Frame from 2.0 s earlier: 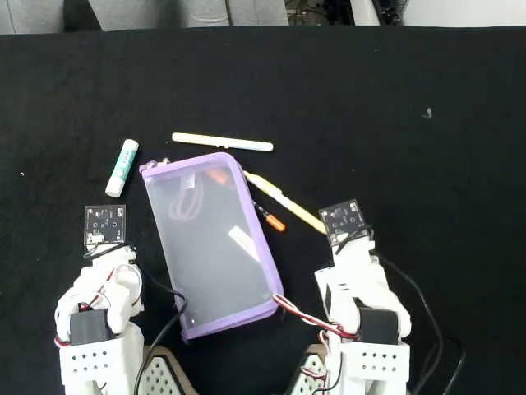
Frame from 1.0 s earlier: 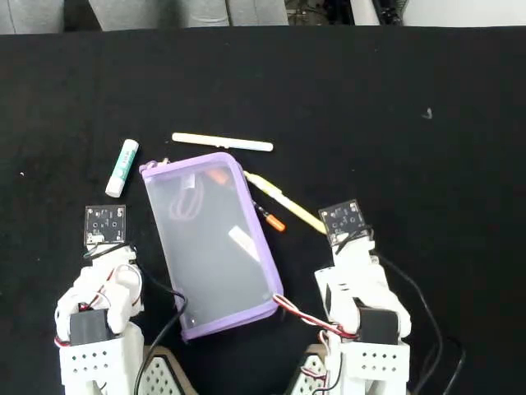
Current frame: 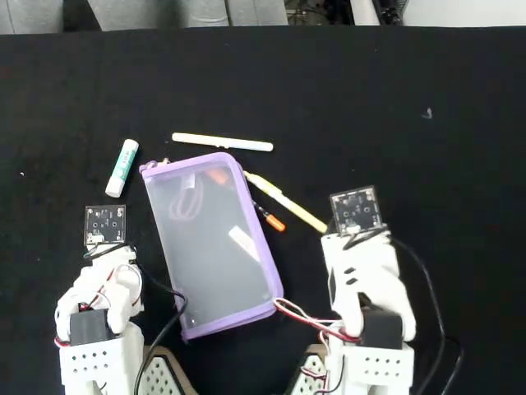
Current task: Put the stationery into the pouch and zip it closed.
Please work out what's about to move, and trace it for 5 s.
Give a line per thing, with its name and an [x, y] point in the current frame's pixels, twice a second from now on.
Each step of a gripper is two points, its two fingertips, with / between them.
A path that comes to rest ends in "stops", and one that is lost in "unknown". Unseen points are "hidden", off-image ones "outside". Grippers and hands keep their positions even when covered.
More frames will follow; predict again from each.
translucent purple zipper pouch: [211, 245] [211, 245] [211, 245] [211, 245] [211, 245] [211, 245] [217, 248] [227, 251] [237, 255] [239, 245] [235, 224]
left gripper: [113, 233]/[119, 233] [113, 233]/[119, 233] [113, 233]/[119, 233] [113, 233]/[119, 233] [113, 233]/[119, 233] [81, 244]/[88, 242] [55, 254]/[62, 251] [49, 258]/[56, 254] [42, 262]/[49, 258] stops
right gripper: [332, 217]/[339, 215] [342, 194]/[352, 191] [258, 157]/[269, 150] [190, 142]/[203, 132] [155, 149]/[174, 134] [151, 162]/[172, 146] [158, 171]/[175, 157] [165, 178]/[178, 168] [172, 185]/[181, 178] [170, 171]/[176, 165] [160, 144]/[167, 138]

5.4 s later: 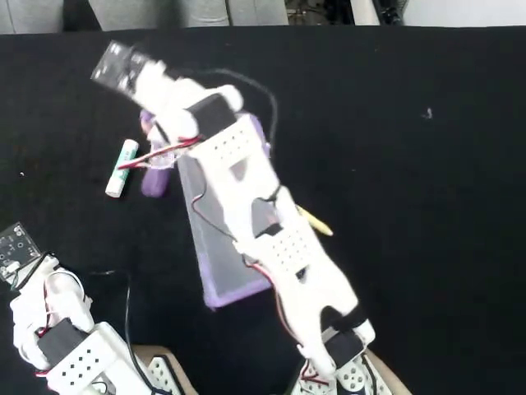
translucent purple zipper pouch: [232, 208] [228, 188] [225, 168] [220, 153] [213, 148] [211, 148] [219, 167] [221, 210] [208, 205] [194, 191] [182, 180]
left gripper: [39, 263]/[46, 259] [79, 237]/[111, 234] [118, 211]/[175, 209] [158, 200]/[227, 206] [185, 202]/[241, 210] [174, 186]/[232, 198] [157, 163]/[224, 184] [189, 197]/[259, 217] [191, 196]/[234, 206] [183, 186]/[204, 190] [173, 175]/[190, 182]
right gripper: [153, 122]/[159, 116] [170, 93]/[177, 87] [186, 64]/[194, 58] [195, 48]/[202, 41] [196, 44]/[203, 38] [196, 46]/[203, 39] [188, 64]/[196, 57] [173, 116]/[181, 109] [169, 127]/[177, 119] [172, 125]/[180, 118] [182, 120]/[189, 113]

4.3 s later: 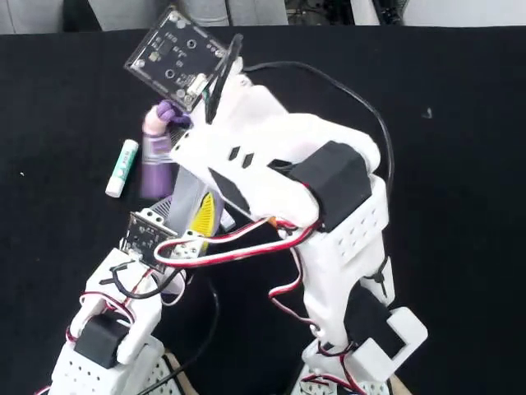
translucent purple zipper pouch: [198, 196] [187, 185] [175, 173] [151, 155] [140, 144] [149, 142] [163, 142] [202, 156] [197, 156] [174, 147] [170, 145]
left gripper: [187, 191]/[210, 193] [177, 179]/[196, 185] [167, 168]/[182, 178] [134, 164]/[134, 171] [115, 165]/[105, 169] [127, 161]/[125, 168] [148, 156]/[158, 167] [183, 172]/[208, 178] [169, 175]/[203, 177] [145, 169]/[179, 170] [140, 169]/[174, 166]
right gripper: [168, 127]/[176, 119] [178, 122]/[185, 115] [188, 118]/[194, 110] [179, 137]/[186, 129] [160, 179]/[167, 171] [175, 157]/[183, 149] [213, 90]/[223, 81] [268, 45]/[280, 38] [355, 30]/[372, 24] [402, 19]/[445, 11] [384, 26]/[449, 6]

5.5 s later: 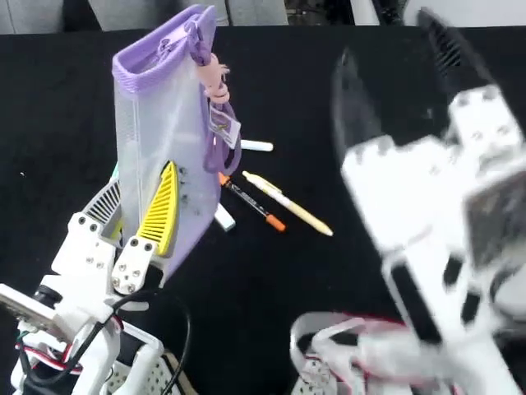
translucent purple zipper pouch: [168, 144] [167, 143] [177, 148] [182, 151] [182, 151] [182, 151] [182, 151] [182, 152] stops
left gripper: [134, 170]/[171, 161] [134, 170]/[171, 160] [142, 172]/[180, 166] [147, 173]/[185, 169] [147, 173]/[184, 169] [146, 173]/[184, 169] [147, 173]/[185, 169] [147, 174]/[186, 169] [149, 173]/[187, 170] stops
right gripper: [346, 49]/[422, 10] [215, 138]/[260, 80] [204, 111]/[245, 60] [205, 100]/[248, 55] [211, 90]/[243, 61] [238, 74]/[259, 58] [273, 64]/[289, 53] [308, 55]/[319, 47] [292, 77]/[314, 56] [241, 121]/[284, 74] [228, 92]/[279, 45]

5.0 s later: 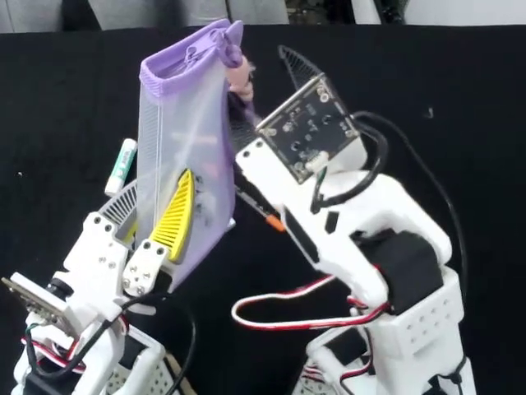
translucent purple zipper pouch: [186, 154] [187, 155] [182, 158] [195, 162] [202, 163] [216, 167] [244, 181] [279, 183] [332, 146] [326, 174] [310, 178]
left gripper: [151, 173]/[189, 170] [152, 173]/[190, 170] [149, 179]/[186, 175] [161, 179]/[197, 179] [166, 179]/[202, 179] [166, 176]/[214, 192] [136, 185]/[200, 202] [109, 191]/[177, 199] [118, 180]/[168, 171] [140, 184]/[190, 179] [163, 192]/[213, 196]
right gripper: [228, 92]/[279, 45] [219, 91]/[249, 66] [218, 92]/[235, 79] [298, 51]/[313, 32] [319, 44]/[330, 34] [334, 38]/[344, 31] [337, 46]/[347, 38] [337, 58]/[347, 50] [351, 68]/[361, 61] [373, 80]/[384, 73] [362, 102]/[373, 95]

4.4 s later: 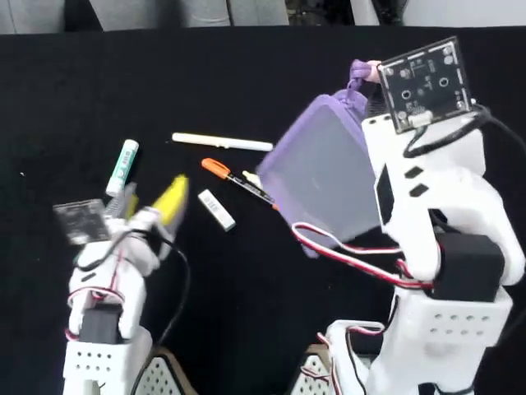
translucent purple zipper pouch: [329, 173] [313, 177] [298, 181] [322, 174] [343, 167] [341, 169] [340, 168] [334, 167] [326, 168] [324, 170] [326, 172]
white eraser: [216, 210] [216, 210] [216, 210] [216, 210] [216, 210] [213, 199] [204, 167] [145, 81] [146, 68] [187, 97] [214, 104]
left gripper: [136, 183]/[185, 175] [158, 191]/[208, 193] [181, 198]/[231, 211] [178, 197]/[233, 202] [200, 203]/[240, 207] [207, 201]/[235, 194] [198, 170]/[216, 167] [141, 87]/[161, 78] [144, 73]/[171, 63] [184, 100]/[215, 94] [209, 108]/[239, 103]
right gripper: [376, 76]/[386, 69] [365, 98]/[375, 91] [353, 120]/[364, 112] [397, 105]/[408, 97] [416, 100]/[427, 94] [416, 102]/[428, 95] [415, 102]/[426, 96] [407, 103]/[418, 97] [399, 105]/[411, 99] [397, 108]/[409, 102] [397, 111]/[409, 105]

